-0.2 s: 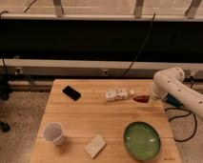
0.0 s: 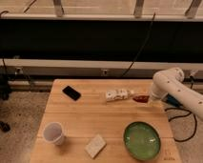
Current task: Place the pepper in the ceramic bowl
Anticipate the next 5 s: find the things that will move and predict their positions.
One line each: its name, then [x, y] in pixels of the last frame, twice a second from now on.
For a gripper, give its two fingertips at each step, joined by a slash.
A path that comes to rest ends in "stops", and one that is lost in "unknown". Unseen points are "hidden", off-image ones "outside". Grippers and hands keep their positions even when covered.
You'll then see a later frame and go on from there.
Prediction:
red chili pepper: [142, 99] [142, 100] [141, 101] [141, 102] [140, 103] [140, 103] [140, 103] [140, 103] [140, 103] [141, 103] [144, 106]
robot's right gripper: [150, 111]/[147, 92] [148, 107]/[147, 97] [148, 107]/[147, 100] [150, 113]/[147, 94] [150, 114]/[146, 94] [147, 111]/[142, 94] [144, 112]/[138, 95] [143, 111]/[138, 98] [141, 106]/[141, 103] [144, 104]/[144, 103] [148, 109]/[147, 108]

